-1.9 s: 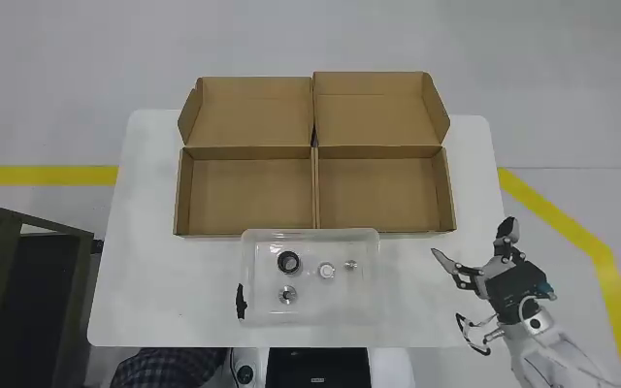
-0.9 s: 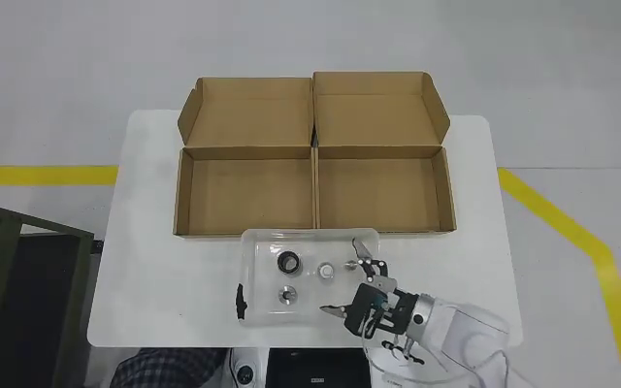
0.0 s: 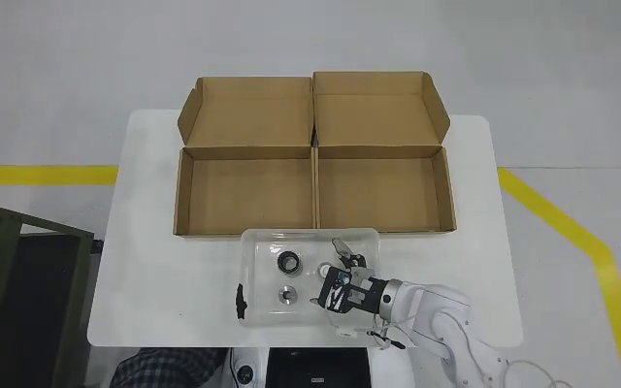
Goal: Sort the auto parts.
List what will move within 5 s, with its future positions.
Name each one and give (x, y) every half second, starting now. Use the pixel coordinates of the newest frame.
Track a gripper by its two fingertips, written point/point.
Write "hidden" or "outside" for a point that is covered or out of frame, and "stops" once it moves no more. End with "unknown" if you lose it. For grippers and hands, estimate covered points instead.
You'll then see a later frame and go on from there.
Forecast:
white spray bottle: (326, 272) (325, 272) (321, 273) (337, 251) (353, 220) (354, 194) (349, 179) (346, 179) stops
robot's right gripper: (311, 305)/(332, 243) (313, 284)/(320, 261) (304, 285)/(311, 265) (322, 263)/(329, 242) (347, 223)/(356, 207) (339, 195)/(350, 182) (337, 178)/(349, 167) (333, 180)/(344, 169) (321, 192)/(357, 158) (325, 227)/(364, 171) (332, 290)/(355, 220)

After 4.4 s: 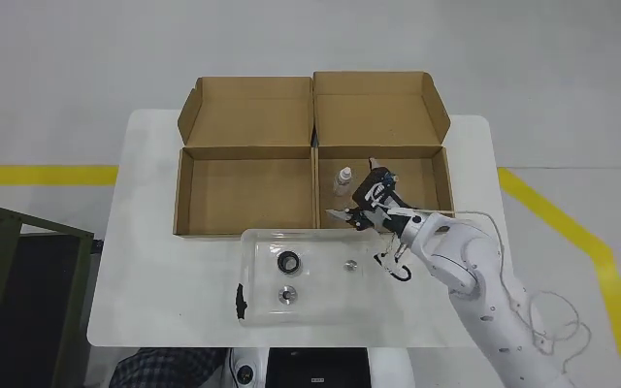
small metal fitting: (350, 265) (350, 265) (350, 265) (350, 265) (351, 265) (351, 265) (335, 267) (325, 254) (333, 239) (345, 228) (354, 214)
robot's right gripper: (325, 215)/(365, 164) (329, 280)/(356, 211) (339, 307)/(349, 240) (345, 300)/(351, 237) (345, 288)/(349, 246) (345, 268)/(346, 260) (328, 276)/(329, 267) (314, 264)/(317, 254) (331, 241)/(335, 230) (342, 234)/(346, 224) (349, 220)/(353, 211)

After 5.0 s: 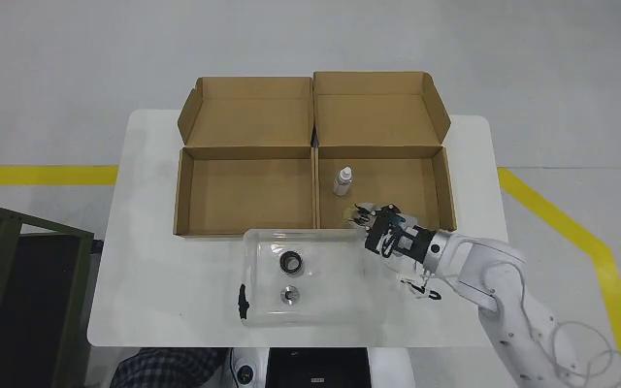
small metal fitting: (354, 214) hidden hidden hidden hidden hidden (362, 196) stops
robot's right gripper: (349, 220)/(353, 211) (360, 202)/(364, 194) (360, 198)/(363, 191) (353, 204)/(360, 189) (348, 207)/(360, 185) (313, 257)/(325, 227) (292, 280)/(301, 244) (286, 284)/(297, 241) (281, 286)/(291, 244) (279, 283)/(289, 244) (275, 279)/(281, 252)

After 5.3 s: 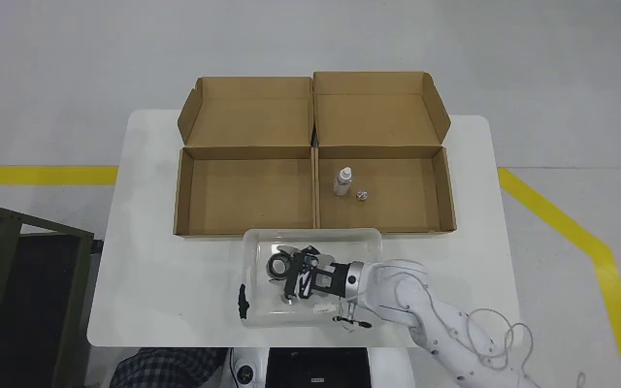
black cylindrical sleeve: (279, 266) (289, 253) (299, 242) (301, 234) (299, 225) (295, 209) (290, 190) (289, 180) stops
robot's right gripper: (271, 281)/(278, 252) (279, 269)/(290, 237) (291, 255)/(304, 223) (291, 255)/(304, 223) (290, 245)/(303, 217) (271, 202)/(285, 177) (273, 185)/(287, 164) (276, 185)/(289, 165) (276, 187)/(291, 164) (266, 193)/(289, 155) (248, 230)/(268, 178)

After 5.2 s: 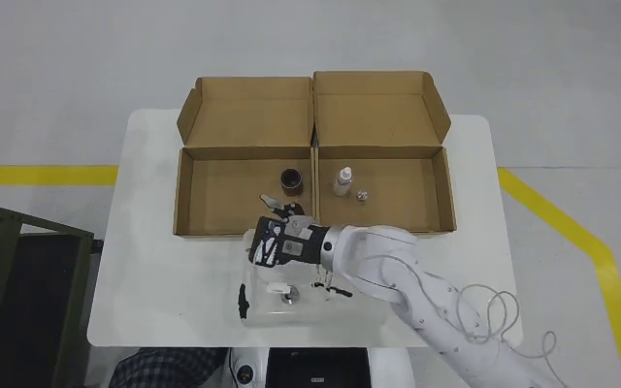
silver metal bushing: (290, 295) hidden hidden hidden hidden hidden hidden hidden hidden (292, 216) (295, 210)
robot's right gripper: (249, 256)/(265, 197) (269, 302)/(279, 245) (282, 310)/(289, 258) (285, 311)/(289, 266) (285, 312)/(288, 272) (284, 308)/(286, 279) (275, 296)/(277, 278) (264, 276)/(269, 257) (272, 237)/(280, 218) (282, 223)/(290, 206) (282, 218)/(290, 202)

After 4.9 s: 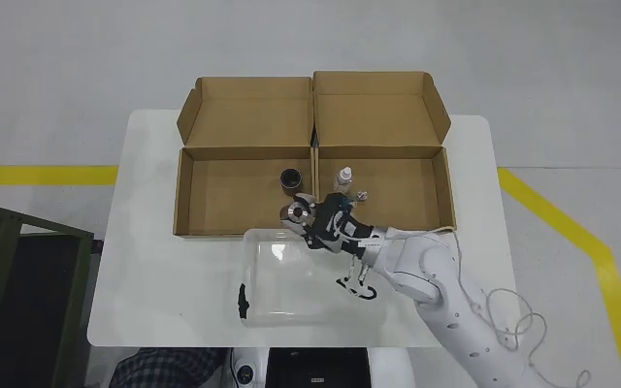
robot's right gripper: (283, 220)/(291, 203) (281, 208)/(288, 192) (282, 212)/(286, 196) (280, 214)/(283, 199) (281, 214)/(284, 200) (282, 214)/(285, 200) (280, 218)/(284, 199) (273, 215)/(277, 193) (273, 223)/(282, 194) (333, 219)/(356, 189) (397, 240)/(459, 199)

